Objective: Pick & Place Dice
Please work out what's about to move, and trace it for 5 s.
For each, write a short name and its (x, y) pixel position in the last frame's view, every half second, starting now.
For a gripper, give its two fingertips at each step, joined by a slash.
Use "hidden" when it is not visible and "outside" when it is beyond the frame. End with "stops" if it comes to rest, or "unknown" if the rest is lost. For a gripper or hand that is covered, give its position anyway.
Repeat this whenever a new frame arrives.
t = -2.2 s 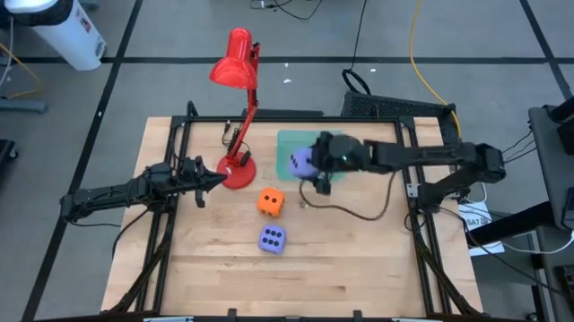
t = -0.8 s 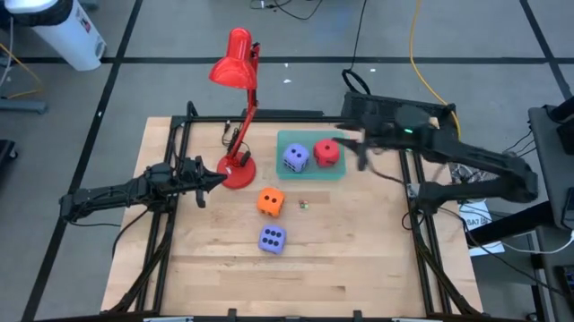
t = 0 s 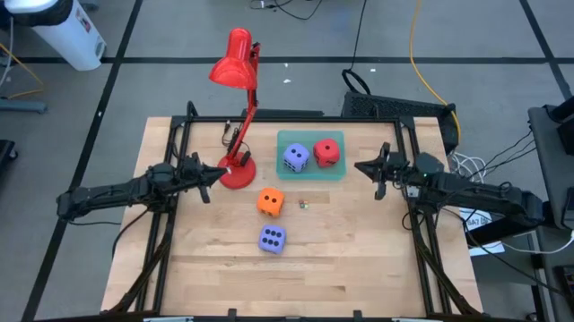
orange foam die: (271, 202) (271, 202) (271, 202) (271, 202) (271, 203) (271, 203) (271, 203) (270, 204) (275, 195) (286, 174) (298, 152)
robot's left gripper: (227, 170)/(227, 171) (240, 160)/(241, 161) (266, 182)/(267, 188) (275, 188)/(274, 210) (272, 185)/(268, 207) (274, 192)/(268, 213) (275, 195)/(269, 215) (274, 195)/(269, 215) (276, 195)/(271, 215) (279, 176)/(276, 199) (297, 139)/(302, 161)

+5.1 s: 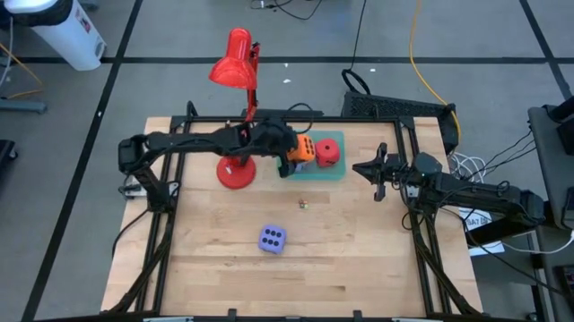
orange foam die: (300, 148) (309, 152) (315, 155) stops
robot's left gripper: (298, 137)/(304, 159) (306, 142)/(311, 162) (313, 146)/(316, 168) (316, 143)/(319, 165) stops
robot's right gripper: (354, 166)/(354, 165) (353, 166)/(353, 165) (345, 164)/(345, 164) (327, 156)/(327, 156) (315, 157)/(315, 157) (315, 158)/(315, 158) (316, 158)/(316, 158) (316, 158)/(316, 158) (316, 158)/(316, 158) (316, 158)/(316, 158) (321, 153)/(321, 153)

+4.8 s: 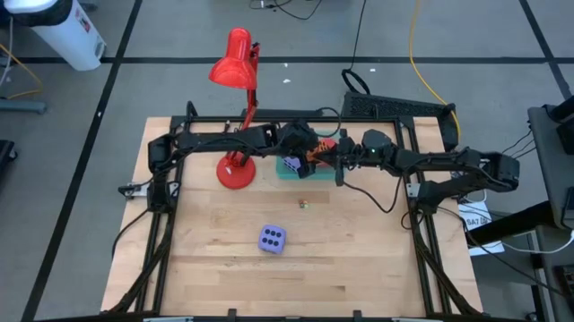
robot's right gripper: (317, 155)/(317, 155) (323, 148)/(323, 148) (320, 153)/(320, 153) (316, 160)/(316, 160) (315, 162)/(315, 162) (316, 162)/(316, 162) (315, 161)/(315, 161) (316, 162)/(316, 162) (315, 156)/(315, 156) (325, 159)/(325, 159) (325, 166)/(325, 166)

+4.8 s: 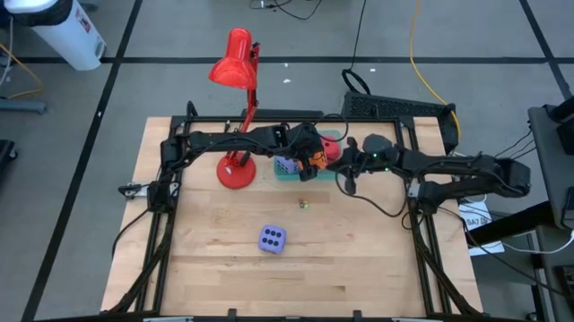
orange foam die: (312, 159) (317, 156) (316, 155) (316, 154) (316, 153) (317, 152) (321, 149) (319, 154) (316, 160) stops
robot's left gripper: (312, 145)/(318, 166) (317, 145)/(323, 166) (318, 147)/(323, 167) (317, 146)/(324, 165) (318, 147)/(326, 165) (322, 145)/(331, 162) (324, 150)/(332, 165) (319, 147)/(328, 164) (259, 126)/(270, 147) (215, 140)/(215, 141) (237, 171)/(237, 172)
robot's right gripper: (326, 166)/(326, 166) (323, 164)/(323, 164) (323, 162)/(323, 162) (323, 161)/(323, 161) (324, 161)/(324, 161) (324, 162)/(324, 162) (323, 162)/(323, 162) (327, 163)/(327, 163) (342, 161)/(342, 161) stops

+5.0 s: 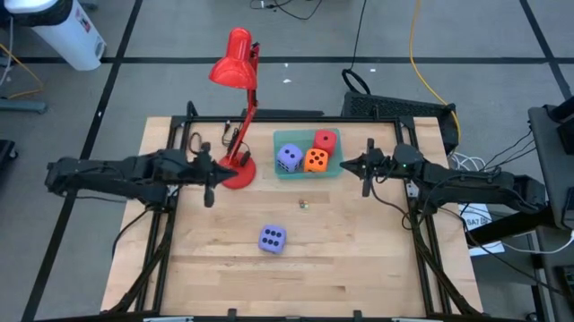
robot's left gripper: (237, 171)/(237, 172) (215, 162)/(215, 162) (227, 170)/(227, 171) stops
robot's right gripper: (340, 163)/(340, 163) (340, 164)/(340, 164) (340, 164)/(340, 164) (339, 165)/(339, 165) (318, 172)/(318, 172) (299, 189)/(299, 189) (278, 214)/(279, 208) (261, 241)/(264, 218) (266, 247)/(272, 222) stops

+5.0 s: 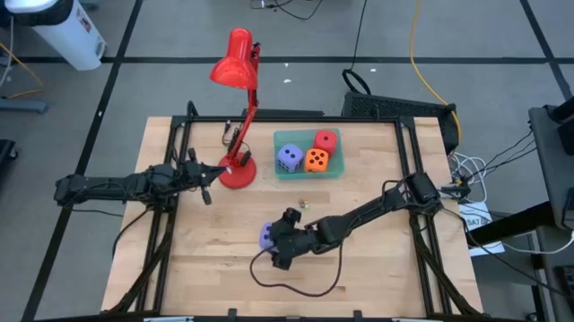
purple foam die: (273, 238) (272, 243) (271, 244) (270, 245) (269, 245) (265, 241) (266, 218) (297, 131) (298, 132) (297, 139) (297, 140)
robot's right gripper: (268, 248)/(275, 224) (264, 255)/(269, 230) (270, 254)/(270, 228) (277, 252)/(266, 228) (274, 254)/(265, 230) (272, 256)/(265, 233) (264, 232)/(262, 208) (294, 142)/(304, 121) (294, 137)/(304, 120) (295, 145)/(304, 127) (295, 142)/(304, 121)

